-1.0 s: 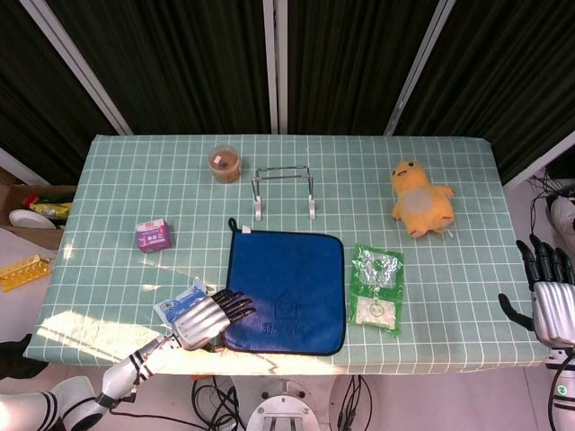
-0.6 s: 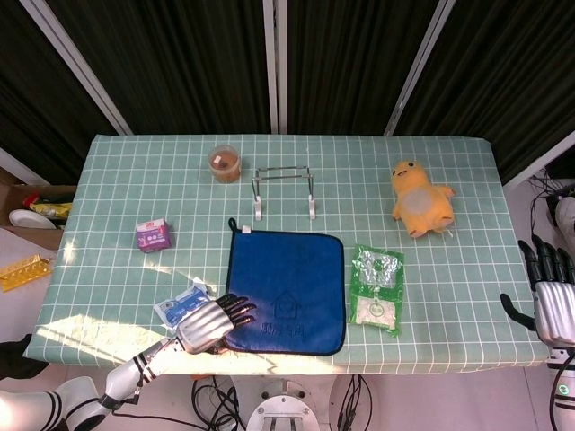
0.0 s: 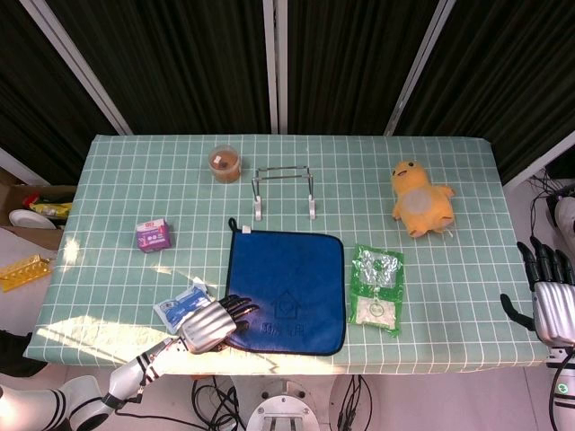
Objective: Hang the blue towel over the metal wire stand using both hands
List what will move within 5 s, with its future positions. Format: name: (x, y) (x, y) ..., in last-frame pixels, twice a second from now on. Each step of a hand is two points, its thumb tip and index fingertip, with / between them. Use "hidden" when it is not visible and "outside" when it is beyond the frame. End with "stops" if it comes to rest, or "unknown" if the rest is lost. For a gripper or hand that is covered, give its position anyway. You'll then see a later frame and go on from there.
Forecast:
blue towel with dark gray back: (286, 292) (286, 292) (288, 288) (292, 281) (293, 279) (293, 278) (292, 277) (292, 275) (291, 267) (290, 255) (294, 231)
left robot hand: (229, 344)/(248, 326) (234, 340)/(243, 330) (246, 317)/(252, 309) (251, 295)/(255, 285) (252, 285)/(258, 275) (251, 282)/(256, 272) (249, 281)/(255, 271) (247, 281)/(252, 272) (240, 273)/(246, 262) (230, 254)/(239, 238) (231, 221)/(240, 205)
right robot hand: (502, 295)/(518, 242) (496, 295)/(509, 242) (455, 311)/(454, 260) (398, 332)/(384, 282) (356, 347)/(336, 299) (333, 345)/(316, 302) (330, 342)/(318, 314) (333, 336)/(327, 322) (342, 315)/(340, 304) (356, 275)/(355, 265) (363, 232)/(357, 214)

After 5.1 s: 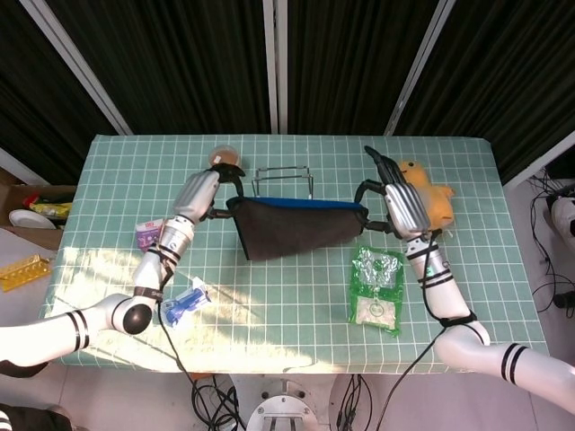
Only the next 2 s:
blue towel with dark gray back: (296, 226) (294, 198) (286, 179) (285, 188) (283, 195)
left robot hand: (232, 214)/(241, 198) (230, 171)/(238, 156) (222, 145)/(223, 122) (223, 137)/(209, 101) (209, 164)/(193, 116)
right robot hand: (364, 224)/(357, 204) (356, 178)/(348, 160) (343, 147)/(337, 127) (328, 138)/(336, 96) (359, 182)/(368, 126)

